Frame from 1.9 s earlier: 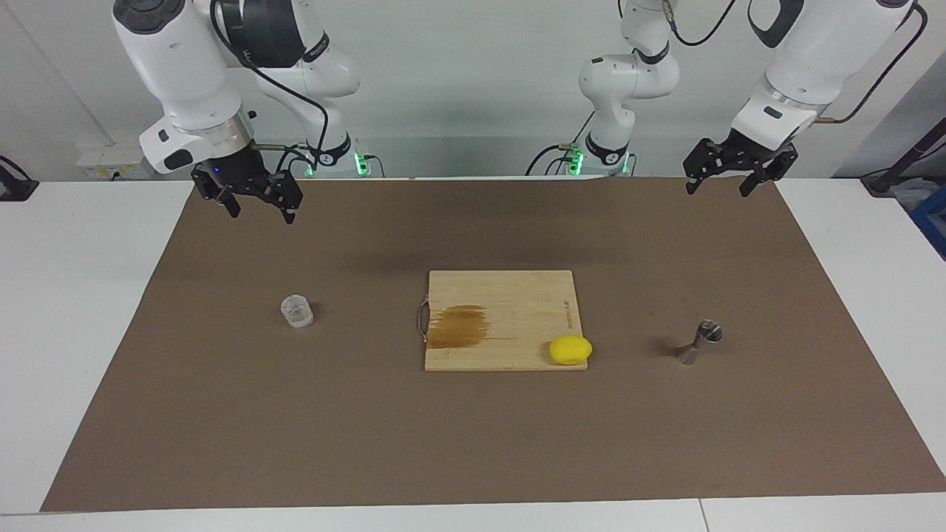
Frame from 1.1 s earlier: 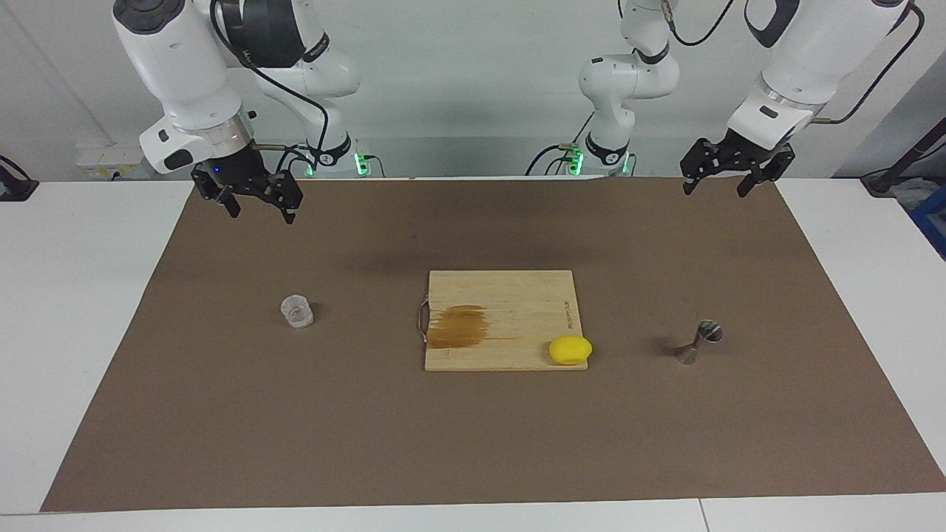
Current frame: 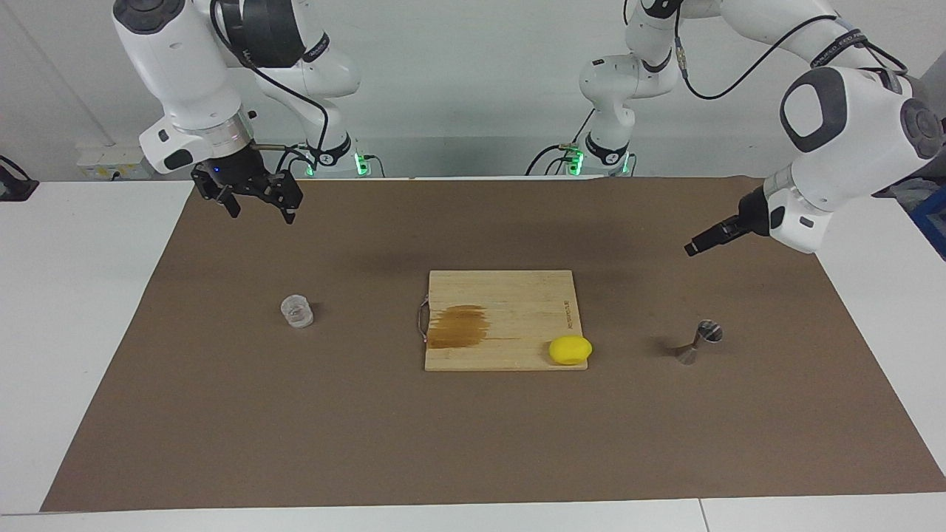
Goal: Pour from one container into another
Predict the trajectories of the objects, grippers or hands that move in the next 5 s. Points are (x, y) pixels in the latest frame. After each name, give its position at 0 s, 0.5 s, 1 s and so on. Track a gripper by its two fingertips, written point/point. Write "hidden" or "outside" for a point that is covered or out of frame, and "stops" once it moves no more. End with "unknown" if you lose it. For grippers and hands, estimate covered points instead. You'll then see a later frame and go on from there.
metal jigger: (699, 343) (699, 343) (699, 343) (699, 343) (699, 343) (699, 343) (699, 343) (699, 343) (698, 341) (676, 332) (630, 316)
robot's left gripper: (702, 266)/(723, 244) (734, 310)/(721, 272) (750, 333)/(722, 296) (739, 346)/(707, 310) (731, 348)/(699, 312) (726, 350)/(695, 314) (722, 349)/(694, 317) (722, 348)/(696, 318) (714, 345)/(697, 325) (690, 334)/(676, 313) (639, 317)/(628, 294)

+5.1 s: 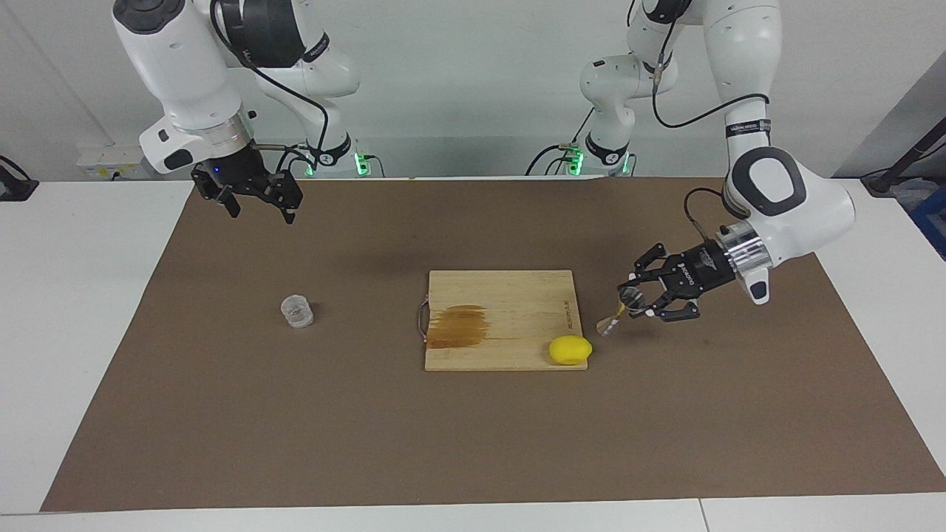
metal jigger: (619, 312) (520, 312) (472, 312) (461, 312) stops
robot's left gripper: (621, 314)/(610, 291) (524, 314)/(513, 292) (473, 315)/(460, 295) (467, 314)/(455, 295) (464, 314)/(451, 297) (462, 314)/(450, 296) (462, 314)/(445, 291) (463, 312)/(441, 280) (462, 295)/(446, 259) (529, 286)/(530, 249) (582, 293)/(594, 262)
robot's right gripper: (239, 214)/(289, 219) (239, 214)/(289, 219) (239, 214)/(289, 219) (237, 213)/(287, 219) (233, 211)/(280, 222) (235, 217)/(261, 244) (249, 246)/(252, 284) (258, 270)/(252, 309) (268, 281)/(260, 318) (281, 293)/(274, 328) (295, 291)/(289, 326)

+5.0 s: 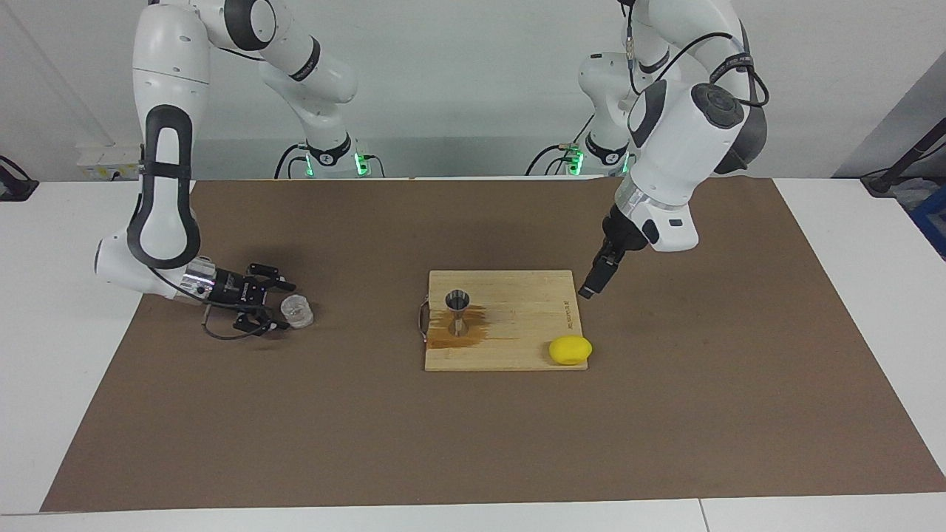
small clear glass: (297, 310) (297, 310) (297, 310) (310, 307) (344, 307) (380, 309) (400, 309) (424, 309) (436, 306) stops
robot's left gripper: (586, 294)/(599, 264) (643, 301)/(670, 279) (703, 267)/(746, 261) (688, 202)/(736, 204) (687, 195)/(736, 197) (689, 186)/(739, 187) stops
robot's right gripper: (295, 291)/(289, 326) (306, 294)/(300, 329) (308, 301)/(305, 324) (313, 304)/(310, 323) (351, 306)/(347, 326) (385, 308)/(381, 329) (403, 309)/(400, 330) (420, 309)/(417, 331) (432, 304)/(431, 325) stops

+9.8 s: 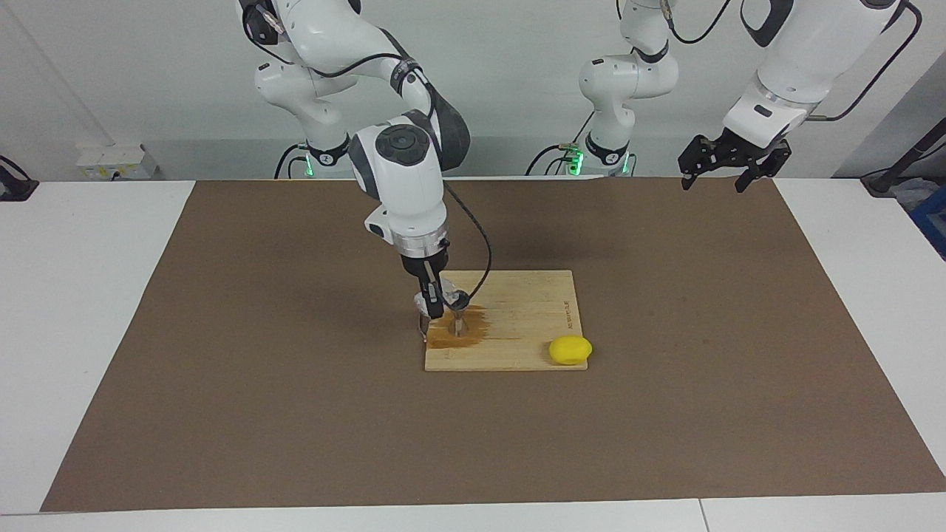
small clear glass: (432, 300) (425, 303) (386, 314) (351, 321) (327, 315) (308, 310) stops
robot's right gripper: (432, 296)/(436, 316) (418, 304)/(417, 326) (385, 326)/(376, 347) (360, 318)/(349, 338) (332, 311)/(324, 330) (314, 306)/(306, 325) (311, 297)/(298, 331) (286, 291)/(280, 322) (261, 271)/(278, 292) (281, 265)/(315, 275) (266, 231)/(310, 238)

